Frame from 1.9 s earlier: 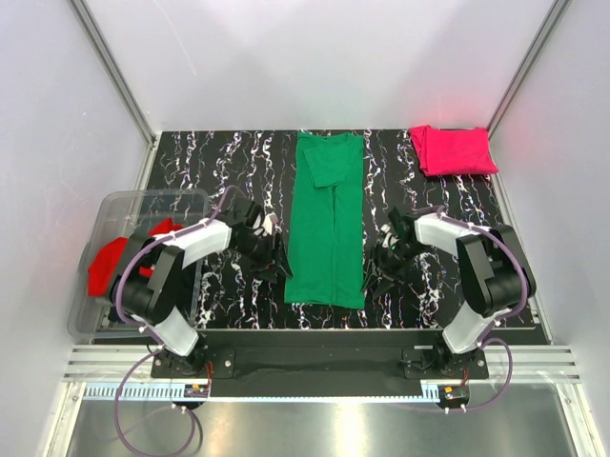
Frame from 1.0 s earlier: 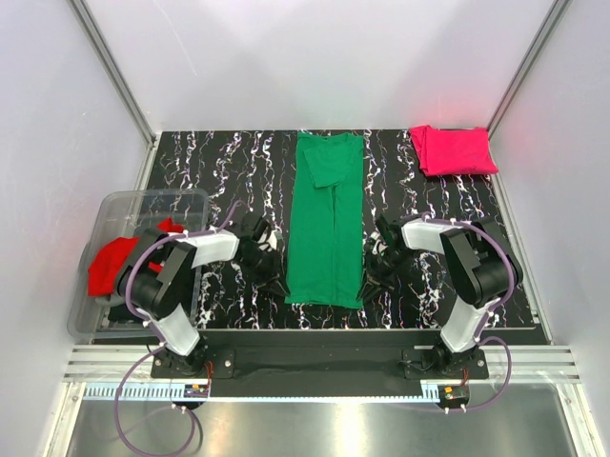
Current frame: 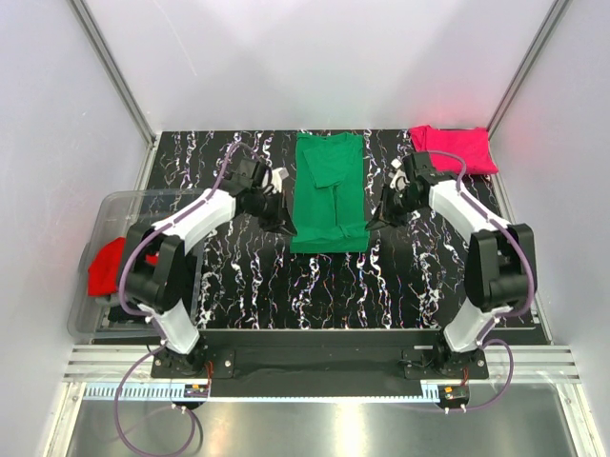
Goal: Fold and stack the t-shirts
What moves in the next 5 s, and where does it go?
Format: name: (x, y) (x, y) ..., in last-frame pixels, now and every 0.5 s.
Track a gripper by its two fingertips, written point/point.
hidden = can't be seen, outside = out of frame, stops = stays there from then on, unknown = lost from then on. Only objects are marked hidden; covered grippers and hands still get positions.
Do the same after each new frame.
green t-shirt: (330, 194) (329, 191) (329, 189) (329, 189) (329, 189) (329, 189) (330, 185) (333, 185) (337, 182) (341, 170) (342, 170)
robot's left gripper: (295, 233)/(295, 233) (295, 214)/(295, 214) (295, 201)/(297, 201) (282, 218)/(297, 216) (285, 242)/(299, 237) (293, 240)/(301, 237) (298, 238)/(298, 238) (300, 215)/(300, 215) (304, 203)/(304, 203) (294, 153)/(308, 154) (290, 157)/(305, 158)
robot's right gripper: (368, 229)/(368, 229) (366, 207)/(366, 207) (362, 200)/(365, 201) (371, 225)/(378, 229) (364, 235)/(373, 240) (358, 235)/(366, 241) (362, 237)/(362, 237) (369, 219)/(369, 219) (373, 208)/(373, 208) (367, 144)/(376, 149) (383, 159)/(394, 165)

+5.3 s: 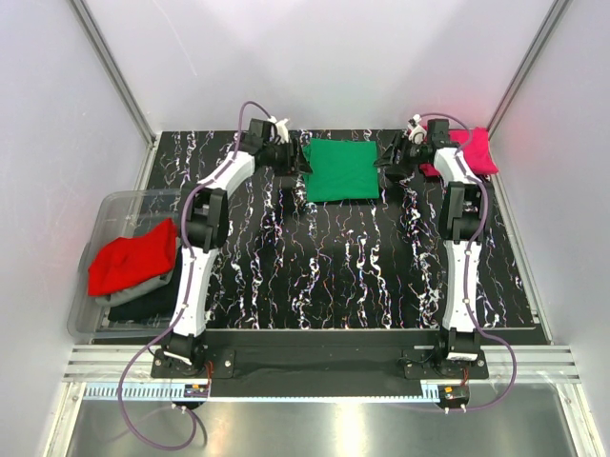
green t-shirt: (342, 170) (342, 170) (342, 171) (342, 172) (343, 176) (344, 179) (341, 189) (335, 200) stops
robot's left gripper: (299, 174)/(312, 171) (305, 175)/(311, 174) (324, 187)/(324, 187) (315, 204)/(315, 204) (314, 204)/(314, 204) (319, 192)/(319, 192) (313, 211)/(313, 211) (299, 215)/(309, 215) (278, 151)/(293, 153) (282, 167)/(296, 168) (293, 162)/(304, 163)
robot's right gripper: (374, 165)/(384, 172) (374, 158)/(384, 164) (361, 170)/(368, 175) (353, 192)/(359, 197) (354, 198)/(361, 202) (354, 199)/(361, 203) (353, 208)/(361, 212) (355, 207)/(364, 212) (357, 163)/(367, 164) (361, 174)/(372, 174) (361, 172)/(372, 172)

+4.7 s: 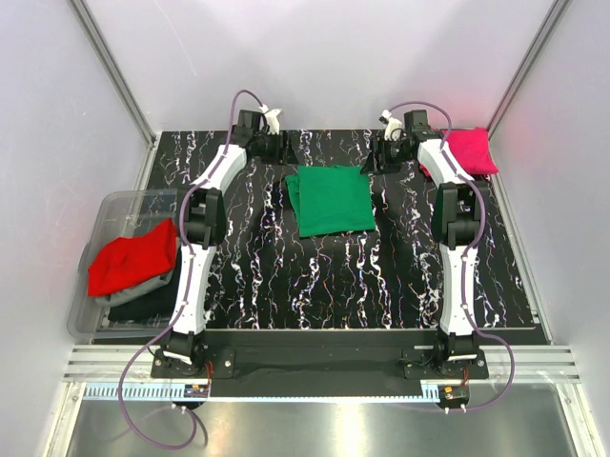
robot's left gripper: (285, 162)/(298, 163) (297, 166)/(306, 167) (303, 166)/(304, 166) (307, 168)/(307, 168) (306, 158)/(306, 158) (303, 172)/(303, 172) (300, 172)/(300, 172) (309, 188)/(309, 188) (291, 183)/(291, 183) (281, 186)/(285, 185) (275, 159)/(287, 160)
robot's right gripper: (361, 174)/(372, 174) (361, 170)/(373, 170) (359, 169)/(371, 169) (362, 168)/(362, 168) (359, 166)/(359, 166) (355, 158)/(355, 158) (352, 149)/(352, 149) (353, 147)/(353, 147) (345, 145)/(345, 145) (335, 149)/(339, 150) (345, 132)/(353, 132)

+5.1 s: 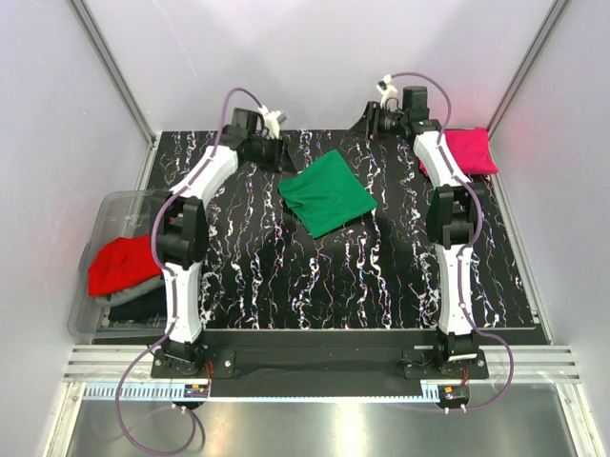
green t-shirt: (328, 194) (328, 194) (328, 194) (328, 194) (328, 194) (329, 195) (327, 195) (325, 199) (324, 203) (323, 207) (323, 209)
robot's left gripper: (292, 172)/(297, 172) (304, 194)/(305, 194) (288, 183)/(292, 183) (290, 165)/(293, 166) (303, 181)/(304, 181) (303, 202)/(304, 202) (294, 201)/(295, 202) (292, 199)/(294, 199) (291, 196)/(294, 197) (308, 213)/(311, 214) (310, 222)/(314, 223)
robot's right gripper: (345, 137)/(351, 137) (341, 181)/(345, 183) (336, 195)/(340, 197) (336, 194)/(340, 197) (331, 165)/(334, 166) (326, 170)/(330, 173) (327, 173)/(331, 176) (332, 187)/(338, 190) (339, 187)/(345, 190) (335, 179)/(340, 181) (334, 172)/(339, 174)

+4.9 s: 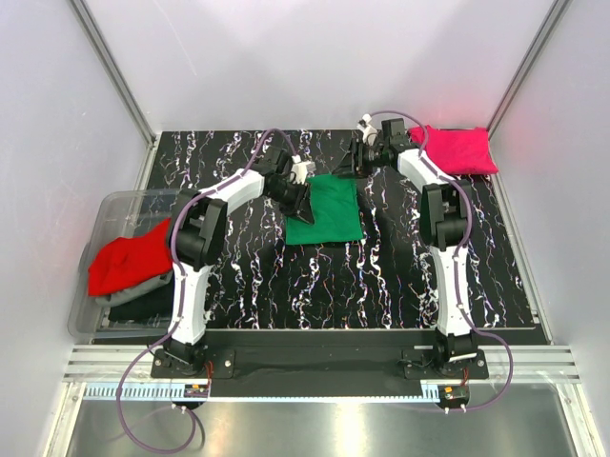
robot's left gripper: (310, 222)/(314, 222) (308, 223)/(312, 224) (307, 223)/(311, 224) (305, 227)/(309, 228) (304, 228)/(308, 229) (302, 228)/(307, 230) (303, 229)/(307, 231) (308, 174)/(317, 179) (288, 179)/(298, 182) (288, 187)/(297, 190) (288, 186)/(298, 189)
robot's right gripper: (333, 175)/(339, 177) (348, 164)/(355, 165) (352, 170)/(358, 170) (344, 174)/(349, 174) (345, 177)/(347, 177) (347, 172)/(347, 172) (347, 171)/(347, 171) (351, 158)/(358, 157) (356, 176)/(363, 178) (352, 182)/(360, 185) (337, 185)/(346, 188)

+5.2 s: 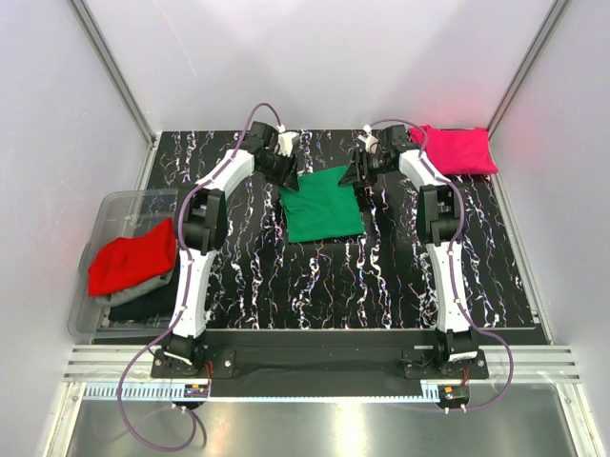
green t-shirt: (322, 205) (321, 209) (361, 196) (400, 180) (419, 161) (430, 147) (439, 137) (441, 133) (443, 136) (448, 147) (451, 147)
robot's left gripper: (288, 186)/(298, 189) (289, 186)/(298, 189) (279, 143)/(289, 149) (277, 156)/(287, 162) (289, 167)/(299, 174) (294, 169)/(303, 178) (295, 171)/(305, 179) (296, 171)/(305, 180) (296, 174)/(305, 182) (295, 178)/(304, 186) (297, 179)/(306, 188)
robot's right gripper: (338, 186)/(345, 188) (341, 193)/(341, 193) (377, 173)/(377, 173) (423, 155)/(423, 155) (439, 141)/(439, 141) (451, 128)/(451, 128) (456, 114)/(456, 114) (457, 111)/(457, 111) (461, 115)/(461, 115) (466, 129)/(466, 129) (475, 129)/(483, 127)

